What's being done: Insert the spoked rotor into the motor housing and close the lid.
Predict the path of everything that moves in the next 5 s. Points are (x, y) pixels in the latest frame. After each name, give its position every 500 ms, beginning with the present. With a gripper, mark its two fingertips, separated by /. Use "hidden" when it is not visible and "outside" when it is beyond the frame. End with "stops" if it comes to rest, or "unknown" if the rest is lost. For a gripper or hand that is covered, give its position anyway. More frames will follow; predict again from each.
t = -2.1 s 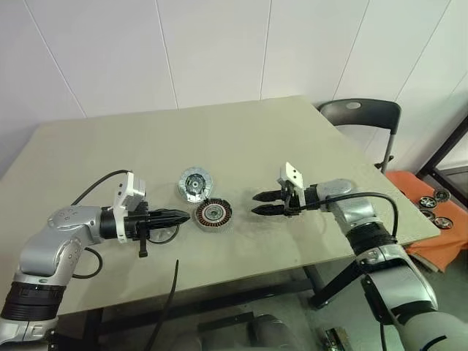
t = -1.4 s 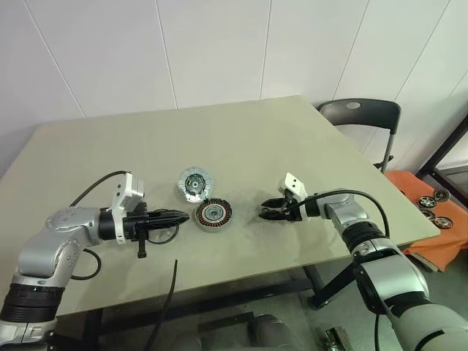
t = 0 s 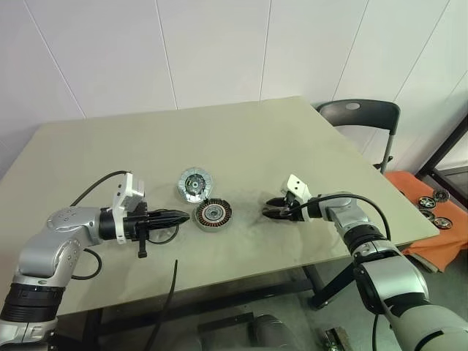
left gripper: (190, 216)/(188, 218) (190, 215)/(188, 217) (191, 215)/(189, 217) (189, 216)/(186, 218) (186, 217)/(184, 219) (181, 220)/(179, 223) stops
right gripper: (265, 203)/(262, 213) (264, 205)/(260, 216) (262, 208)/(260, 216) (244, 204)/(243, 210) (225, 197)/(224, 204) (208, 193)/(206, 200) (204, 203)/(203, 209) (205, 209)/(205, 214) (209, 210)/(209, 215) stops

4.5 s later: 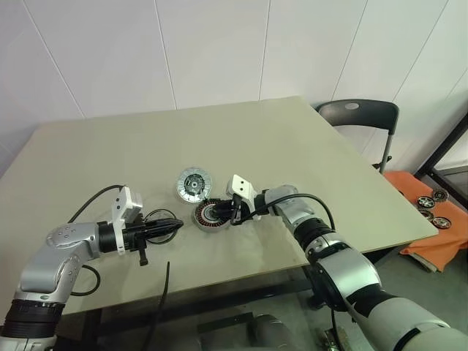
right gripper: (212, 209)/(212, 215) (211, 209)/(211, 215) (209, 209)/(209, 216) (208, 209)/(208, 216) (208, 199)/(207, 205) (208, 188)/(207, 195) (207, 196)/(207, 199) (205, 201)/(205, 204) (203, 201)/(204, 204) (204, 200)/(204, 203) (199, 207)/(199, 210)

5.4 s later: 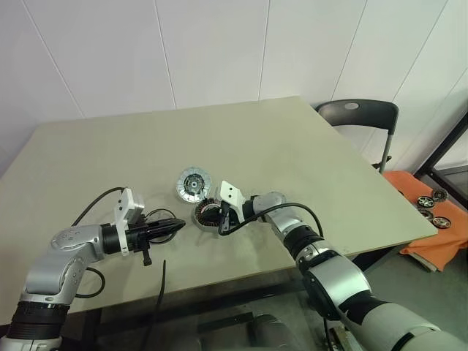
right gripper: (200, 214)/(200, 217) (197, 194)/(197, 196) (204, 212)/(204, 215) (204, 212)/(204, 215) (204, 212)/(204, 215) (204, 211)/(204, 214) (203, 211)/(203, 214) (204, 212)/(204, 215) (205, 209)/(205, 211) (205, 203)/(205, 205) (203, 206)/(204, 209)

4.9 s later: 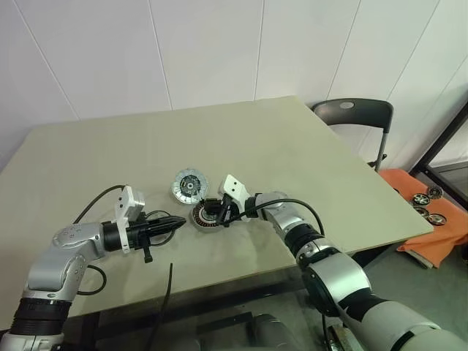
left gripper: (186, 219)/(184, 221) (186, 219)/(184, 221) (186, 219)/(184, 221) (186, 219)/(184, 221) (166, 213)/(164, 216) (149, 229)/(148, 231) (143, 239)/(143, 241) (136, 249)/(138, 251) (145, 251)/(147, 252) (151, 252)/(153, 253) (153, 243)/(159, 245)
right gripper: (203, 206)/(204, 209) (203, 205)/(204, 208) (203, 204)/(204, 207) (198, 197)/(198, 199) (206, 201)/(206, 203) (216, 203)/(217, 206) (214, 205)/(215, 208) (212, 208)/(213, 210) (213, 208)/(214, 211) (214, 209)/(215, 211) (215, 212)/(215, 214)

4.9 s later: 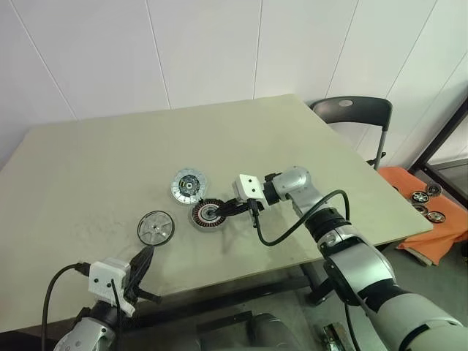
spoked metal rotor: (159, 227) (159, 227) (159, 227) (159, 227) (159, 227) (159, 227) (159, 227) (159, 227) (163, 225) (169, 223) (173, 222)
left gripper: (150, 246)/(154, 247) (165, 234)/(178, 237) (156, 226)/(184, 230) (130, 220)/(156, 220) (104, 214)/(127, 210) (102, 214)/(121, 208) (117, 216)/(130, 210) (132, 217)/(140, 213) (152, 220)/(158, 216) (165, 221)/(171, 218) (175, 222)/(180, 218)

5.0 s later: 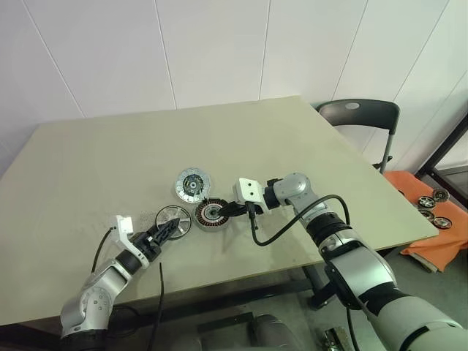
spoked metal rotor: (173, 222) (174, 221) (174, 220) (174, 220) (175, 219) (179, 213) (184, 205) (195, 205) (209, 207) (213, 207) (213, 208)
left gripper: (175, 222)/(180, 218) (172, 222)/(175, 217) (168, 221)/(171, 216) (167, 219)/(169, 214) (166, 216)/(167, 211) (169, 211)/(171, 205) (173, 203)/(174, 198) (182, 203)/(184, 198) (196, 205)/(197, 200) (200, 204)/(202, 199) (201, 204)/(203, 199)
right gripper: (217, 212)/(218, 214) (218, 212)/(218, 214) (218, 211)/(219, 214) (219, 211)/(220, 214) (220, 211)/(221, 214) (225, 208)/(226, 210) (231, 204)/(232, 206) (241, 197)/(241, 199) (247, 195)/(248, 197) stops

